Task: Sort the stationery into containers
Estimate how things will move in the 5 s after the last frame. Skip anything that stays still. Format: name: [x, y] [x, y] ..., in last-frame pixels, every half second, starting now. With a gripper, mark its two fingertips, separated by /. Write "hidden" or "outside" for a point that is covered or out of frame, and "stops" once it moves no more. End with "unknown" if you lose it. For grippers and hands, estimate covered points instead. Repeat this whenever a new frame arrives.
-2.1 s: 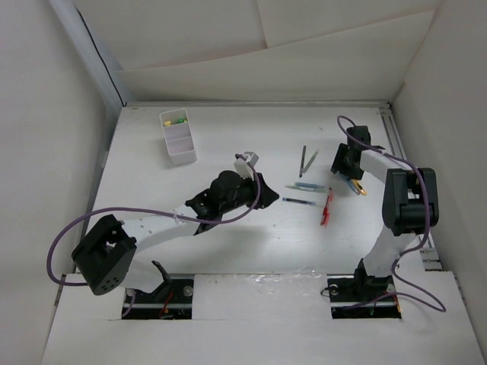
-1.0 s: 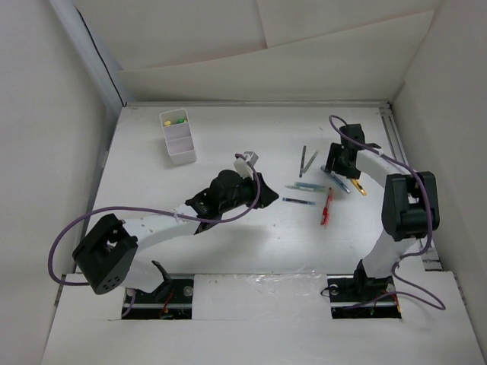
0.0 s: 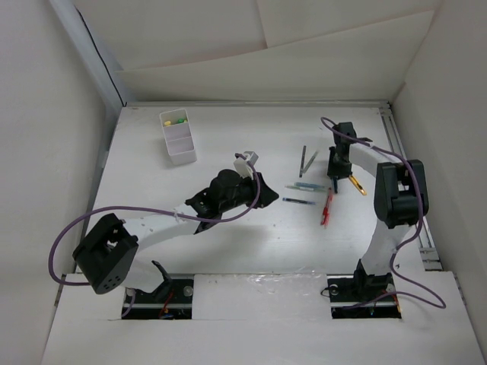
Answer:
blue utility knife: [334, 174] [333, 168] [312, 172] [280, 182] [278, 181] [275, 181] [260, 174] [237, 159] [213, 140] [191, 120] hidden
left gripper: [279, 195]/[277, 198] [280, 195]/[278, 198] [279, 187]/[277, 190] [276, 174]/[275, 179] [274, 170]/[272, 174] [272, 166]/[271, 170] [260, 158]/[258, 162] [235, 146]/[233, 150] [208, 131]/[207, 136] [177, 110]/[177, 115] [163, 107]/[167, 115]
right gripper: [330, 176]/[338, 178] [329, 170]/[337, 172] [309, 175]/[317, 177] [279, 186]/[286, 189] [276, 185]/[284, 189] [273, 184]/[282, 189] [272, 183]/[283, 190] [274, 180]/[286, 189] stops

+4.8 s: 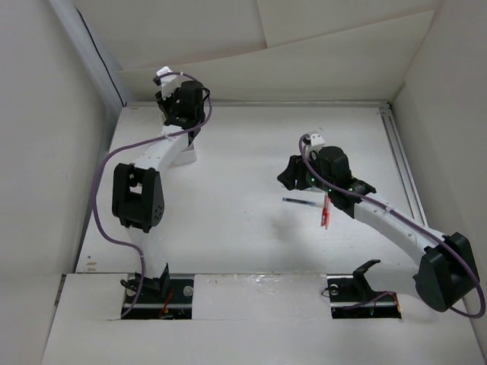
yellow utility knife: hidden [356, 183] [356, 183] [356, 183] [356, 183] [356, 183] [356, 183] [352, 183] [348, 182] [347, 179] [346, 177]
left gripper: [164, 106]/[167, 112] [161, 109]/[167, 119] [180, 122]/[185, 131] [199, 135]/[202, 143] [217, 148]/[219, 155] [236, 161]/[236, 167] [255, 174]/[253, 178] [258, 176]/[257, 180] stops
right gripper: [278, 178]/[290, 190] [275, 181]/[287, 192] [289, 180]/[302, 191] [303, 179]/[317, 190] [317, 178]/[332, 189] [331, 177]/[347, 188] [345, 176]/[362, 187] [342, 177]/[359, 186] [338, 177]/[353, 184] [338, 180]/[350, 186] [336, 181]/[349, 187]

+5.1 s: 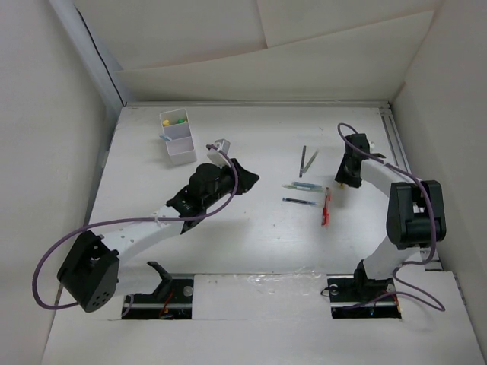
yellow utility knife: [346, 176] [345, 175] [343, 171] [322, 166] [270, 180] [260, 186] [259, 182] [257, 180] [236, 165] [192, 132] hidden
left gripper: [259, 176]/[257, 180] [259, 177]/[257, 181] [260, 179]/[258, 182] [265, 184]/[264, 187] [266, 178]/[264, 182] [261, 176]/[259, 181] [260, 173]/[257, 177] [260, 170]/[258, 174] [238, 156]/[236, 160] [184, 125]/[183, 130] [162, 113]/[165, 119]
right gripper: [336, 180]/[349, 186] [335, 181]/[346, 186] [334, 178]/[341, 181] [315, 174]/[322, 177] [271, 190]/[276, 194] [261, 194]/[267, 199] [262, 191]/[268, 197] [259, 189]/[268, 196] [263, 186]/[273, 195] [276, 180]/[286, 192] [276, 179]/[286, 191]

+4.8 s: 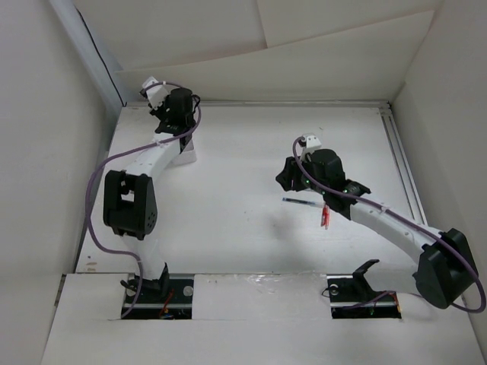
yellow utility knife: hidden [172, 124] [171, 129] hidden [177, 140] stops
left gripper: [164, 113]/[166, 118] [160, 114]/[165, 120] [162, 118]/[166, 123] [155, 110]/[165, 126] [224, 103]/[223, 113] [270, 145]/[268, 151] [270, 167]/[268, 173] [271, 178]/[268, 182] [272, 177]/[270, 180] [270, 177]/[267, 180] [268, 175]/[266, 178]
right gripper: [276, 179]/[286, 191] [274, 180]/[285, 192] [273, 180]/[284, 192] [275, 179]/[286, 192] [318, 167]/[321, 181] [321, 172]/[324, 183] [305, 177]/[316, 184] [301, 177]/[315, 181] [297, 176]/[312, 180] [295, 176]/[308, 179] [292, 177]/[301, 181]

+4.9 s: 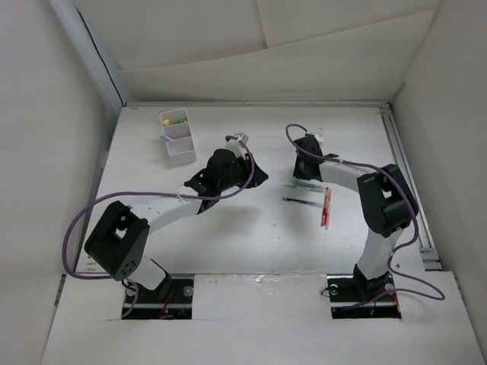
dark grey pen: hidden [278, 164] [269, 168] [267, 173] [265, 175] [242, 161] hidden hidden hidden [174, 139] [174, 144]
left gripper: [269, 176]/[266, 179] [266, 168]/[263, 172] [267, 164]/[264, 169] [267, 163]/[264, 168] [267, 161]/[264, 166] [242, 149]/[239, 154] [201, 137]/[199, 142] [181, 132]/[180, 137] [173, 129]/[174, 134] [166, 126]/[170, 133] [164, 124]/[171, 135]
right gripper: [294, 176]/[303, 179] [285, 181]/[293, 188] [275, 188]/[282, 195] [273, 191]/[280, 198] [271, 193]/[280, 202] [272, 189]/[283, 203] [279, 187]/[289, 203] [283, 187]/[292, 204] stops

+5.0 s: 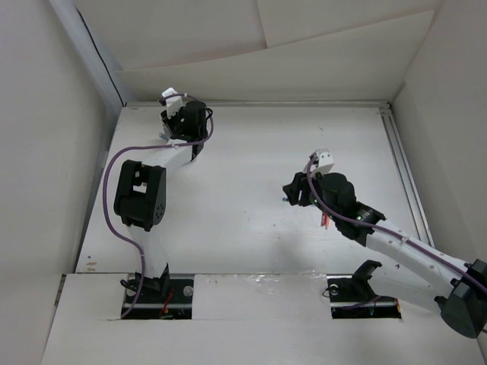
left gripper: [164, 124]/[171, 135] [195, 131]/[198, 141] [226, 138]/[225, 147] [241, 158]/[239, 168] [252, 171]/[250, 179] [255, 171]/[252, 177] [253, 169]/[251, 174] [250, 168]/[249, 172] stops
right gripper: [283, 187]/[292, 205] [292, 185]/[303, 196] [301, 183]/[313, 188] [302, 176]/[316, 181] [302, 169]/[317, 175] [301, 165]/[314, 171] [296, 166]/[311, 172] [296, 166]/[311, 174] [297, 166]/[312, 175] [293, 168]/[307, 177] [288, 170]/[301, 177]

